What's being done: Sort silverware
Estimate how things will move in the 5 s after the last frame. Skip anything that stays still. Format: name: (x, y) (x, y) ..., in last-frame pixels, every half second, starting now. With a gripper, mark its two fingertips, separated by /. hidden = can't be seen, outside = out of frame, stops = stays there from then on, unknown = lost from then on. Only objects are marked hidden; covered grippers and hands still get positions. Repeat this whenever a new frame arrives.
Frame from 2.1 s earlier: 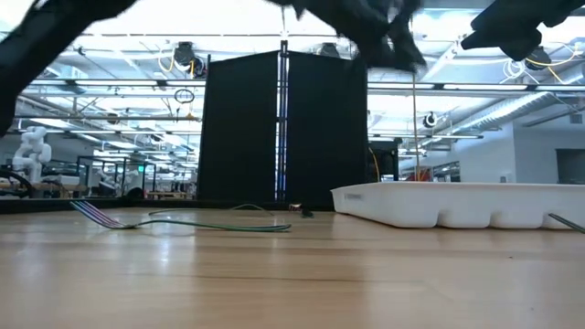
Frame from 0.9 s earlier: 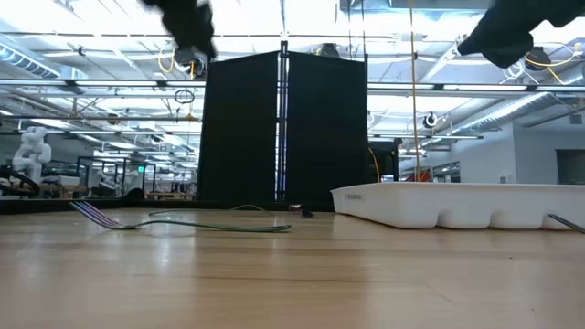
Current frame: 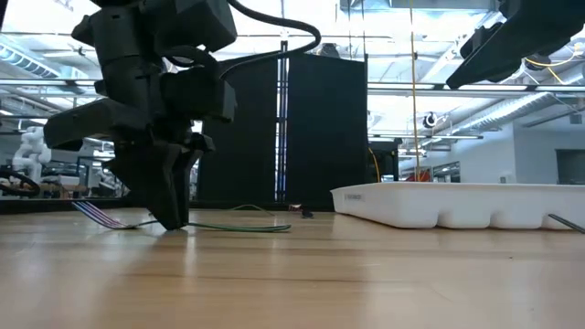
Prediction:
iridescent fork: (182, 222) (183, 222) (248, 167) (317, 112) (371, 117) (418, 146) (465, 175) hidden (452, 180) hidden hidden
robot's left gripper: (181, 229)/(172, 232) (168, 233)/(167, 233) (224, 167)/(223, 167) (304, 113)/(304, 113) (366, 121)/(366, 121) (450, 132)/(450, 132) (456, 172)/(456, 172) (444, 181)/(444, 181) (449, 176)/(449, 176) (454, 171)/(445, 181) (442, 122)/(436, 132)
robot's right gripper: (465, 71)/(451, 83) (465, 71)/(451, 83) (469, 56)/(454, 70) (463, 65)/(460, 77) (471, 84)/(476, 92) (483, 100)/(489, 105) (484, 105)/(491, 109) stops

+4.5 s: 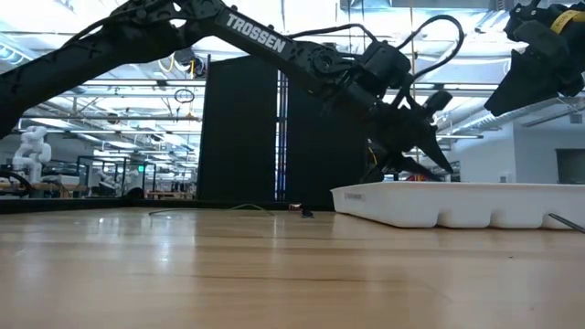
iridescent fork: (212, 209) (212, 209) (212, 209) (212, 209) (212, 209) (212, 209) (212, 209) (222, 190) (263, 93) (289, 56) (333, 49)
robot's left gripper: (454, 171)/(445, 181) (442, 122)/(436, 132) (298, 105)/(296, 101) (232, 172)/(232, 168) (229, 201)/(229, 201) (232, 205)/(230, 206) (226, 221)/(225, 222) (235, 209)/(235, 209) (292, 76)/(292, 76) (329, 8)/(328, 6) outside
robot's right gripper: (485, 106)/(492, 111) (486, 107)/(492, 111) (477, 94)/(480, 101) (487, 94)/(485, 104) (483, 97)/(480, 107) (478, 85)/(475, 97) (480, 78)/(475, 93) (481, 78)/(476, 93) (479, 76)/(471, 88) outside outside

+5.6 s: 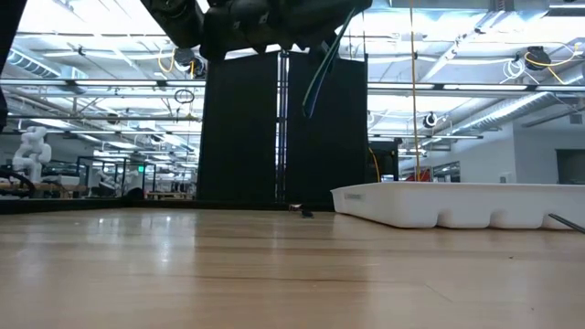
iridescent fork: (334, 48) (342, 61) (351, 74) (354, 93) (377, 94) (421, 115) (462, 158) (445, 175) hidden hidden hidden
robot's left gripper: outside (370, 2)/(369, 1) (370, 40)/(369, 38) (369, 67)/(369, 67) (371, 50)/(371, 50) (411, 103)/(411, 103) (449, 148)/(449, 148) (438, 166)/(438, 166) (436, 171)/(436, 171) (436, 173)/(439, 169) (438, 176)/(445, 166)

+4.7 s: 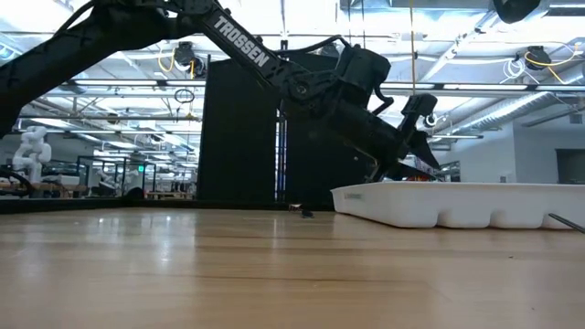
robot's left gripper: (437, 175)/(442, 167) (437, 178)/(443, 167) (432, 185)/(439, 175) (420, 132)/(428, 123) (402, 139)/(410, 135) (420, 168)/(429, 167) (396, 156)/(404, 158) (308, 60)/(314, 58) (263, 56)/(267, 49) (263, 35)/(264, 26) (263, 37)/(265, 27)
robot's right gripper: outside outside outside outside outside outside (482, 3)/(469, 22) (472, 84)/(477, 98) (451, 144)/(466, 151) (437, 185)/(451, 188) (445, 199)/(450, 199)

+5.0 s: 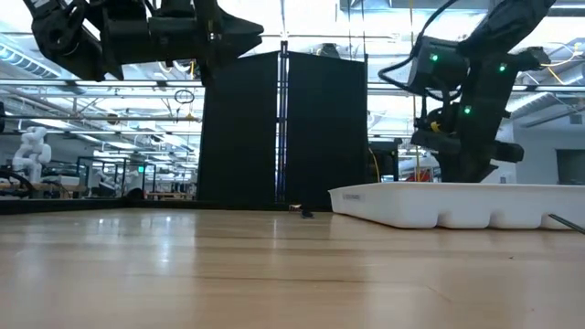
robot's left gripper: (263, 37)/(265, 27) (264, 39)/(266, 30) (264, 40)/(266, 31) (264, 40)/(266, 31) (264, 40)/(266, 31) (264, 39)/(266, 30) (269, 54)/(271, 46) (286, 133)/(293, 129) (302, 194)/(311, 190) (297, 180)/(306, 178) (296, 212)/(306, 211)
robot's right gripper: (445, 199)/(450, 199) (443, 215)/(449, 214) (444, 211)/(444, 211) (445, 194)/(445, 194) (450, 191)/(450, 191) (437, 188)/(444, 188) (430, 173)/(442, 175) (428, 139)/(437, 143) (442, 139)/(448, 142) (453, 142)/(458, 145) (455, 141)/(460, 144)

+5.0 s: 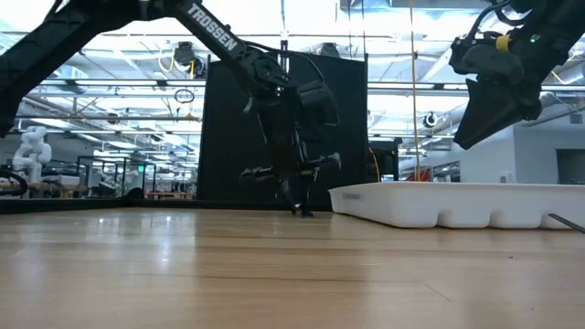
iridescent fork: (302, 211) (303, 205) (304, 198) (313, 139) (326, 44) (329, 15) (330, 1) (362, 20) (358, 2) (380, 20) (416, 50)
robot's left gripper: (296, 212)/(306, 211) (295, 212)/(305, 211) (301, 211)/(302, 211) (315, 150)/(315, 150) (345, 43)/(345, 43) outside outside (373, 18)/(373, 18) outside outside (342, 33)/(344, 18)
robot's right gripper: (455, 141)/(460, 144) (456, 140)/(461, 144) (456, 140)/(462, 144) (455, 136)/(459, 138) (438, 57)/(440, 64) outside outside outside (405, 4)/outside outside (414, 50)/(414, 50)

